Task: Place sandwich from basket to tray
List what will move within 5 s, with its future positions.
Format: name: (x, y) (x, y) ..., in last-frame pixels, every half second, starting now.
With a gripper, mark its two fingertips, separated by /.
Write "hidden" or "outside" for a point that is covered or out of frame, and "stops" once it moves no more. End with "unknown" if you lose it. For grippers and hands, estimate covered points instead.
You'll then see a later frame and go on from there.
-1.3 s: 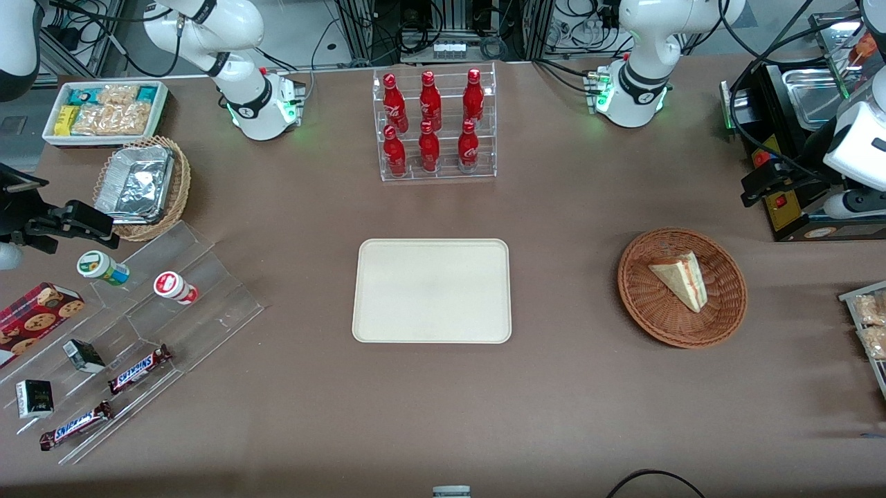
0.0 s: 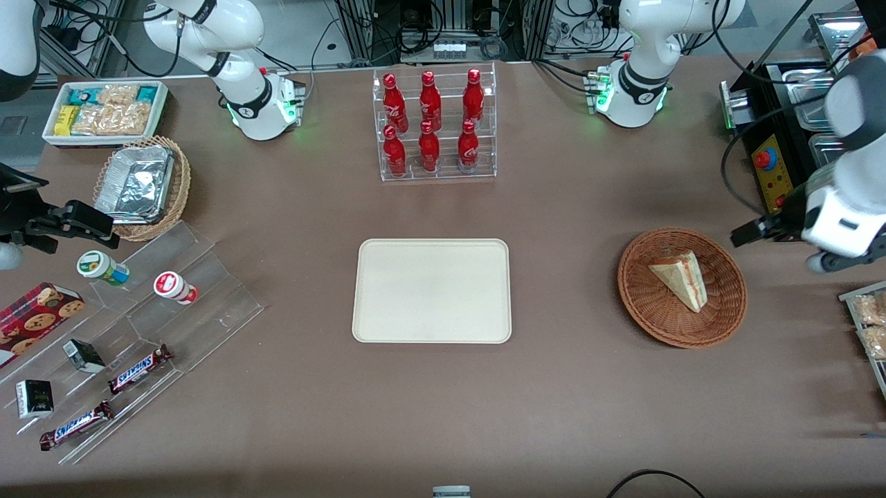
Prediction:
triangular sandwich: (682, 279) (682, 279) (682, 279) (682, 279) (681, 280) (646, 287) (591, 296) (523, 300) (490, 297) (478, 298) (477, 296)
gripper: (734, 243)/(778, 228) (714, 278)/(742, 251) (687, 281)/(713, 254) (670, 281)/(694, 257) (671, 273)/(683, 261) (659, 271)/(673, 262) (583, 278)/(598, 274) (511, 279)/(522, 279) (490, 280)/(501, 280) (476, 282)/(487, 283) (472, 282)/(492, 282)

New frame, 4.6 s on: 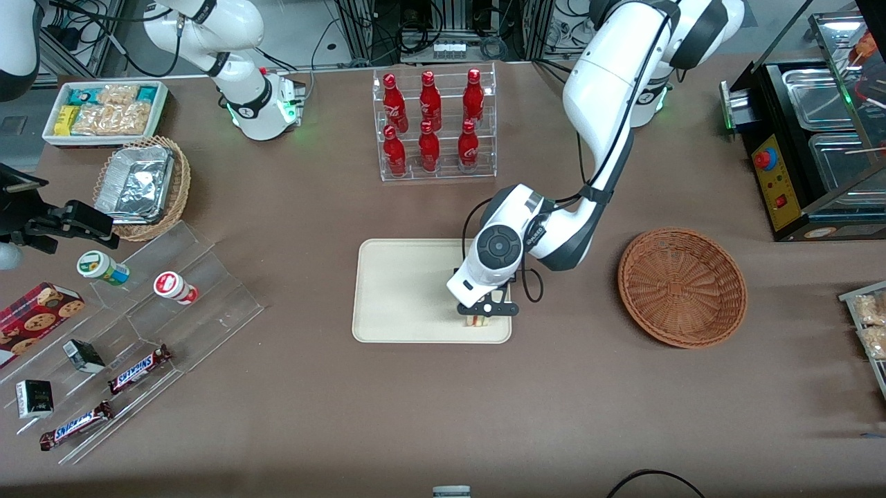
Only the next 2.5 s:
gripper: (475, 282)/(487, 282) (470, 282)/(494, 282) (476, 282)/(516, 280) (578, 283)/(622, 270) (692, 240)/(736, 224) (722, 224)/(771, 211)

